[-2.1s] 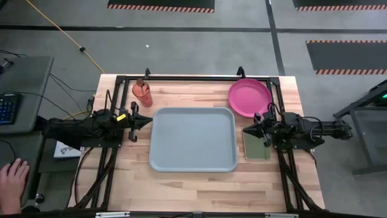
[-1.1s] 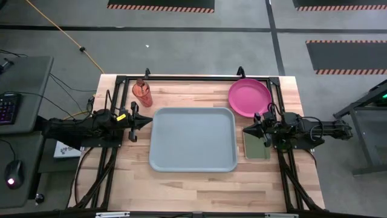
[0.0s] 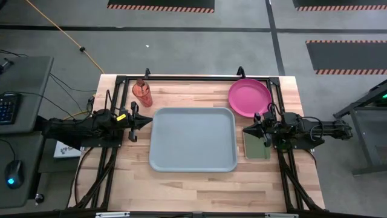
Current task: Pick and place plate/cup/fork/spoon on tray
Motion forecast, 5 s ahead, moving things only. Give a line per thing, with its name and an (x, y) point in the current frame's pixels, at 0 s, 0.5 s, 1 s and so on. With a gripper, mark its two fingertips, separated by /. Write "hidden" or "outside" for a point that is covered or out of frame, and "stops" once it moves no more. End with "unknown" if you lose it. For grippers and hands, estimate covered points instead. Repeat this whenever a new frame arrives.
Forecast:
robot's left gripper: (153, 120)/(153, 120) (153, 120)/(153, 120) (153, 120)/(153, 120) (153, 120)/(153, 120) (153, 120)/(153, 120) (152, 119)/(152, 119) (150, 104)/(150, 105) (144, 77)/(151, 80) (143, 82)/(152, 84) stops

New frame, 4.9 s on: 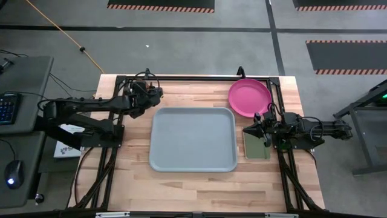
robot's left gripper: (144, 82)/(151, 82) (147, 81)/(147, 81) (146, 81)/(146, 81) (146, 80)/(146, 80) (137, 79)/(137, 79) (133, 80)/(133, 80) stops
robot's right gripper: (243, 131)/(243, 131) (243, 131)/(243, 131) (243, 131)/(243, 131) (243, 131)/(243, 131) (243, 131)/(243, 131) (243, 131)/(243, 131) (243, 131)/(243, 131) (243, 131)/(243, 131) (247, 116)/(247, 116) (229, 117)/(229, 117) (189, 116)/(189, 116)

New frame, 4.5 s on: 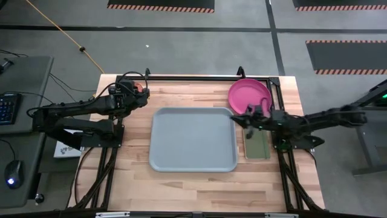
robot's right gripper: (229, 117)/(229, 117) (189, 116)/(189, 116) (166, 105)/(166, 105) (151, 102)/(151, 102) (152, 93)/(152, 93) (151, 95)/(151, 95) (151, 96)/(151, 96) (148, 94)/(148, 94) (148, 94)/(148, 94) (150, 94)/(150, 94) (152, 97)/(152, 97)

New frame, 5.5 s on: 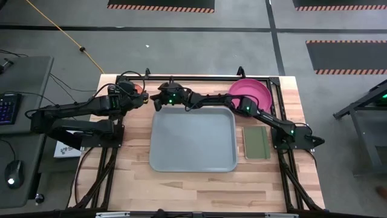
robot's left gripper: (134, 84)/(134, 84) (136, 85)/(136, 85) (137, 87)/(137, 87) (137, 87)/(137, 87) (137, 87)/(137, 87) (137, 87)/(137, 87) (138, 88)/(138, 88) (140, 93)/(140, 93) (139, 94)/(139, 94) (138, 94)/(138, 94) (135, 92)/(135, 92)
robot's right gripper: (150, 97)/(150, 97) (153, 99)/(153, 99) (152, 100)/(152, 100) (149, 99)/(149, 99) (148, 98)/(148, 98) (146, 100)/(146, 100) (144, 99)/(144, 99) (142, 98)/(142, 98) (143, 99)/(143, 99) (144, 96)/(145, 96) (145, 96)/(145, 96)

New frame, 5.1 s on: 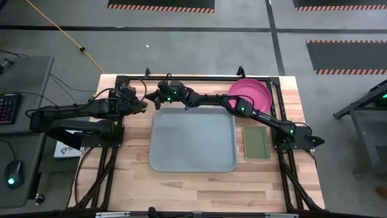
translucent red cup: hidden hidden hidden hidden (138, 95) (139, 94) (141, 87) (140, 85) stops
robot's left gripper: (134, 92)/(134, 92) (134, 92)/(134, 92) (136, 93)/(136, 93) (139, 95)/(139, 95) (141, 97)/(141, 98) (141, 97)/(142, 98) (140, 95)/(144, 98) (139, 93)/(143, 96) (144, 93)/(148, 95) stops
robot's right gripper: (145, 96)/(145, 96) (143, 103)/(143, 103) (144, 102)/(145, 100) (144, 101)/(146, 99) (144, 101)/(146, 99) (144, 102)/(146, 99) (144, 102)/(146, 100) (150, 95)/(151, 93) (155, 92)/(156, 89) (152, 84)/(154, 82) (156, 83)/(158, 80)

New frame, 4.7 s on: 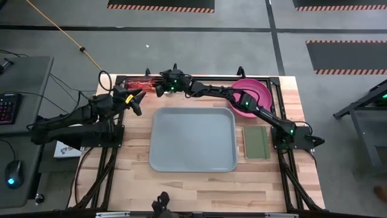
robot's left gripper: (142, 90)/(146, 92) (144, 94)/(147, 97) (145, 95)/(149, 98) (151, 88)/(155, 90) (151, 79)/(155, 81) (153, 85)/(157, 86) (146, 85)/(150, 85) (150, 85)/(154, 85) (147, 85)/(151, 85) (147, 84)/(149, 84) (147, 83)/(148, 84)
robot's right gripper: (153, 84)/(155, 83) (172, 83)/(174, 79) (196, 87)/(199, 82) (223, 93)/(226, 90) (228, 94)/(231, 91) stops

